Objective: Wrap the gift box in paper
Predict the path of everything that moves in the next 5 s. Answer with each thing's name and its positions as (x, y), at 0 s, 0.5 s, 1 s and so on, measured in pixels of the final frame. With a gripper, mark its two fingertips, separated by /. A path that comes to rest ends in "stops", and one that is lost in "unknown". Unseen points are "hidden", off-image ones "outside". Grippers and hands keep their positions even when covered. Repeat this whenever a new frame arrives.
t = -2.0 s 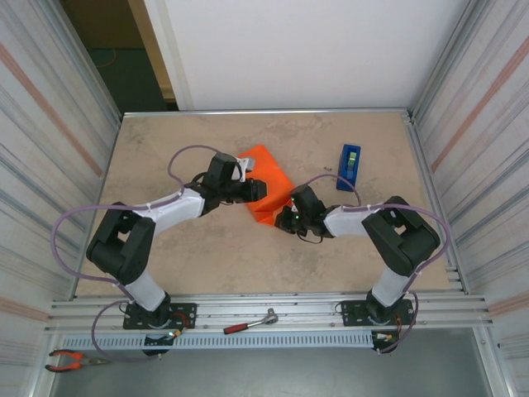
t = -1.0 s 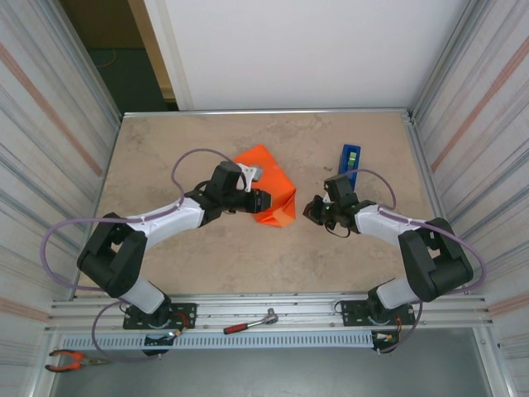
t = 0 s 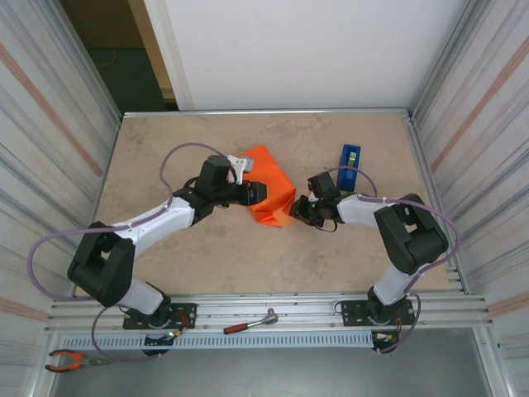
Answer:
robot's left gripper: (261, 188)/(270, 189) (258, 191)/(266, 191) (257, 211)/(265, 212) (279, 240)/(284, 242) (285, 231)/(288, 232) (272, 215)/(276, 216) (268, 212)/(273, 213) (252, 187)/(267, 193) (252, 195)/(269, 212) (251, 190)/(265, 207) (254, 189)/(267, 204)
robot's right gripper: (292, 211)/(298, 214) (296, 213)/(296, 213) (292, 208)/(292, 208) (290, 206)/(291, 207) (290, 206)/(290, 206) (300, 209)/(301, 210) (281, 211)/(282, 211) (278, 207)/(278, 208) (276, 205)/(276, 206) (275, 205)/(276, 205) (275, 198)/(275, 198)

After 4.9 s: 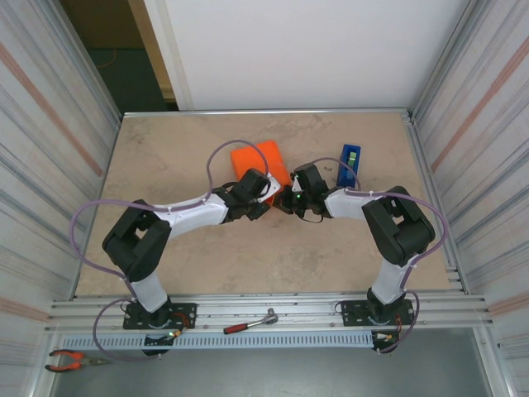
robot's left gripper: (253, 189)/(265, 203) (230, 165)/(254, 184) (249, 177)/(267, 199) (255, 175)/(269, 199) (254, 177)/(267, 202) (254, 176)/(265, 196) (252, 177)/(262, 193) stops
robot's right gripper: (275, 200)/(275, 201) (276, 197)/(276, 197) (273, 195)/(274, 196) (273, 197)/(273, 197) (272, 194)/(272, 195) (273, 193)/(274, 194) (281, 197)/(282, 197) (296, 191)/(297, 191) (361, 160)/(367, 170) (359, 164)/(362, 171) (354, 166)/(357, 171)

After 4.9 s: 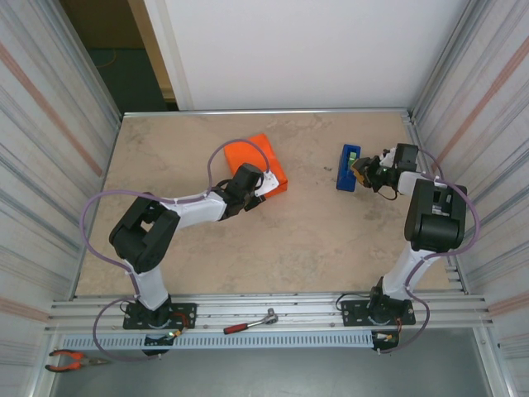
robot's right gripper: (354, 165)/(357, 171) (354, 168)/(354, 169) (354, 163)/(354, 164) (352, 174)/(352, 175) (352, 182)/(352, 183) (351, 183)/(351, 184) (343, 192)/(344, 193) (312, 187)/(312, 187) (287, 190)/(288, 190) (278, 192)/(278, 192) (274, 187)/(274, 187)

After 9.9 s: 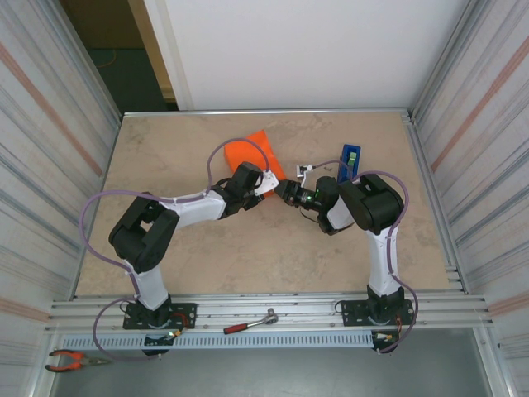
robot's right gripper: (272, 181)/(274, 184) (275, 183)/(277, 186) (282, 188)/(282, 189) (271, 189)/(271, 189) (272, 190)/(272, 190) (269, 188)/(269, 188) (271, 191)/(271, 192) (272, 187)/(272, 188) (271, 184)/(272, 184) (272, 181)/(272, 181) (272, 179)/(272, 179)

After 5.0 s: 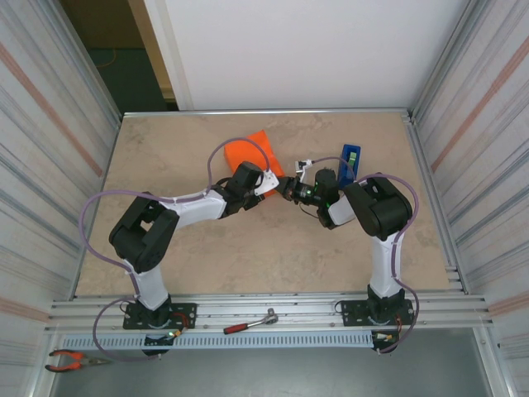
orange paper-wrapped box: (255, 167) (255, 167) (255, 168) (255, 168) (255, 168) (258, 169) (264, 168) (267, 168) (266, 173) (265, 178) (264, 181)
robot's left gripper: (252, 177)/(259, 190) (244, 167)/(257, 183) (198, 148)/(220, 151) (196, 157)/(216, 153) (215, 159)/(231, 149) (234, 154)/(239, 149) (251, 135)/(251, 134) (258, 161)/(258, 161) (241, 163)/(253, 169) (212, 155)/(233, 159) (231, 168)/(254, 174)
robot's right gripper: (272, 179)/(272, 179) (283, 173)/(283, 173) (281, 182)/(282, 182) (270, 198)/(271, 198) (274, 200)/(274, 200) (288, 183)/(311, 189) (313, 171)/(335, 183) (316, 167)/(338, 179) (292, 179)/(315, 183) (280, 171)/(304, 171) (276, 170)/(300, 171)

